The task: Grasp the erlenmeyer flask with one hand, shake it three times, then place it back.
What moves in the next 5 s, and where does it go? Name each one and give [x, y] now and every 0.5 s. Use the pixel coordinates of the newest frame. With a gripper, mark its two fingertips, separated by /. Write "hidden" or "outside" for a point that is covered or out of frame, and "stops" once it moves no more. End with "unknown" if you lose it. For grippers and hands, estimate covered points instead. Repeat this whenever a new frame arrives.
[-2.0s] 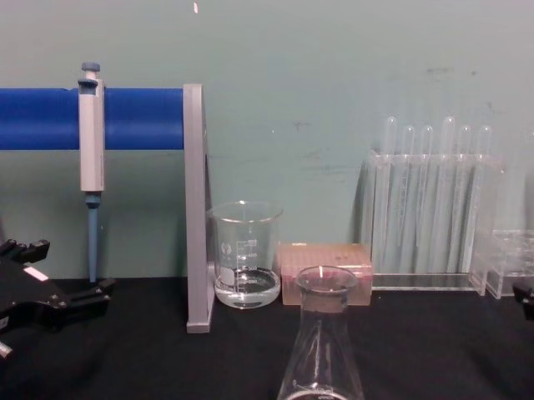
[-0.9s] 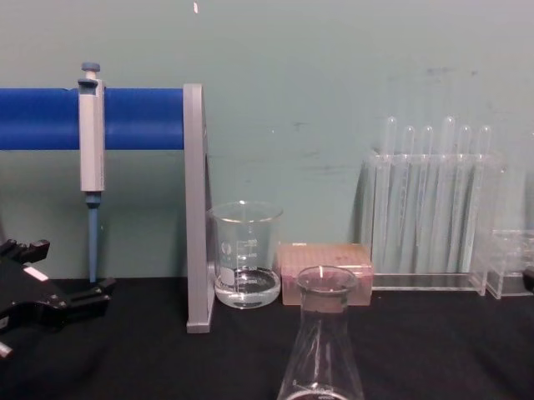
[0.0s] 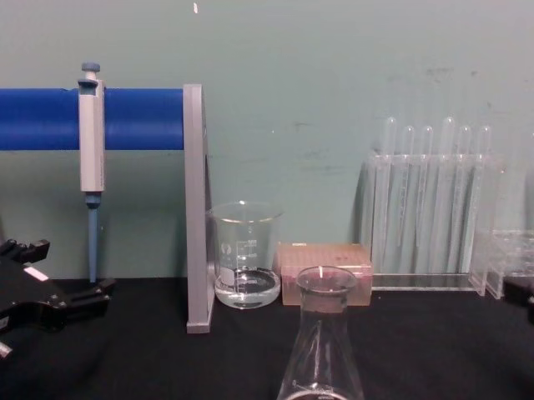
robot's right gripper: [508, 286]/outside [453, 300]/[496, 245] [395, 318]/[431, 258] [359, 319]/[392, 261] [325, 317]/[357, 262] [304, 323]/[335, 268] [290, 331]/[321, 275] [287, 331]/[318, 277] [287, 325]/[319, 272] stops

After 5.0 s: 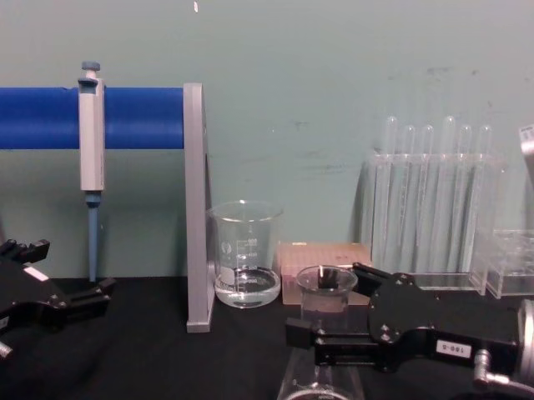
glass erlenmeyer flask: [322, 371] [323, 369] [326, 365] [328, 359] [340, 322] [366, 265] [393, 208] [381, 202] [327, 222] [334, 228] [396, 220]
robot's right gripper: [287, 325]/[319, 273] [290, 316]/[313, 279] [295, 309]/[310, 285] [295, 309]/[310, 285] [309, 258]/[325, 238] [335, 180]/[353, 164] [368, 133]/[389, 120] [358, 135]/[379, 123] [295, 149]/[315, 135] [230, 161]/[251, 143] [283, 153]/[304, 137]

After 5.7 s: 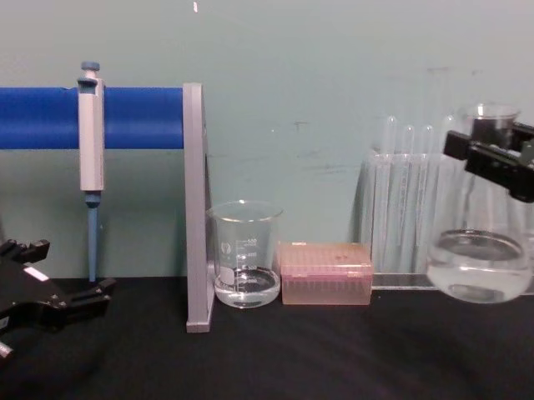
glass erlenmeyer flask: [483, 209] [418, 225] [352, 242] [302, 255] [321, 250] [406, 230] [450, 223] [417, 233] [378, 249] [363, 259] [359, 267]
robot's right gripper: [453, 139]/[477, 126] [439, 147]/[461, 135] [329, 164]/[350, 150] [253, 180]/[274, 163] [273, 174]/[294, 158] [379, 153]/[400, 140] [435, 144]/[457, 132] [384, 156]/[405, 143] [339, 175]/[360, 162] [330, 182]/[350, 168] [325, 188]/[345, 175]

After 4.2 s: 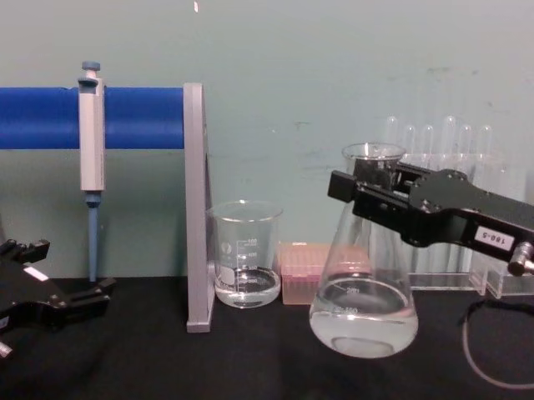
glass erlenmeyer flask: [367, 256] [360, 262] [357, 271] [353, 288] [347, 308] [340, 327] [334, 344] [333, 350] [332, 356] stops
robot's right gripper: [334, 179]/[355, 165] [328, 185]/[348, 172] [325, 193]/[345, 180] [323, 212]/[342, 199] [314, 239]/[333, 225] [308, 260]/[326, 245] [306, 272]/[324, 256] [307, 277]/[325, 262] [304, 286]/[322, 270] stops

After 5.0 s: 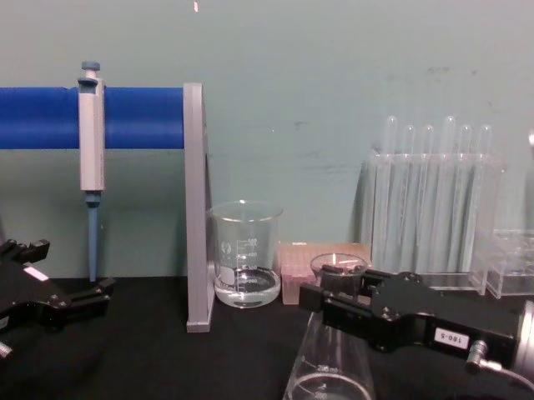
robot's right gripper: [303, 289]/[321, 273] [297, 294]/[325, 269] [294, 300]/[332, 266] [294, 300]/[332, 266] [300, 302]/[337, 268] [343, 314]/[380, 280] [416, 290]/[457, 265] [434, 269]/[480, 251] [413, 274]/[459, 259] [406, 275]/[452, 260] [406, 275]/[452, 260]

